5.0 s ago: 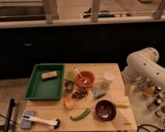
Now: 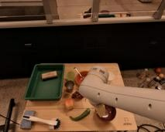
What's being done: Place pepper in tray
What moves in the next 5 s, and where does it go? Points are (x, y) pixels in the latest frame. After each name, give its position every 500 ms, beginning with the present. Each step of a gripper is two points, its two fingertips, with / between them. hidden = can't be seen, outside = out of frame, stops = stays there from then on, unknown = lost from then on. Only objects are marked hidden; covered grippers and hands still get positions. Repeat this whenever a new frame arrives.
robot's right gripper: (102, 116)/(91, 95) (101, 116)/(90, 95) (100, 115)/(89, 94) (99, 114)/(88, 94) (99, 114)/(88, 93) (97, 114)/(86, 94) (95, 118)/(84, 98) (92, 119)/(81, 101) (87, 123)/(76, 105) (86, 125)/(75, 108) (86, 125)/(77, 110)

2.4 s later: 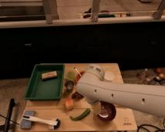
green pepper: (81, 115) (81, 115) (81, 115) (81, 115) (81, 115) (81, 115) (80, 114) (78, 112) (76, 110) (74, 107) (72, 105)
robot's right gripper: (98, 113)/(87, 94) (96, 117)/(84, 98) (93, 119)/(82, 100) (88, 122)/(77, 104) (86, 125)/(75, 107) (86, 126)/(76, 109) (84, 120)/(80, 114) (82, 117)/(81, 116) (82, 114)/(81, 113) (81, 106)/(81, 105) (78, 103)/(78, 102)

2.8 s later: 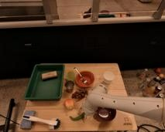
green pepper: (81, 115) (79, 113) (77, 111) (74, 108) (72, 106) (70, 104) (68, 101) (66, 99) (64, 96) (62, 94) (61, 92)
robot's right gripper: (85, 122)/(79, 112) (82, 117)/(82, 116) (81, 116)/(81, 115) (82, 108)/(81, 107) (79, 105)/(79, 104) (76, 102)/(75, 101) (71, 99)/(70, 98) (68, 97)/(67, 96) (65, 94)/(65, 94) (64, 92)/(63, 92) (64, 90)/(63, 89)

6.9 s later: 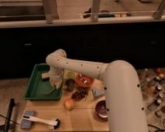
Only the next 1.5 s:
green pepper: (52, 91) (49, 89) (48, 88) (49, 90)
robot's right gripper: (55, 88)/(54, 88) (53, 87)/(52, 87) (55, 88)/(47, 85) (57, 88)/(42, 83)

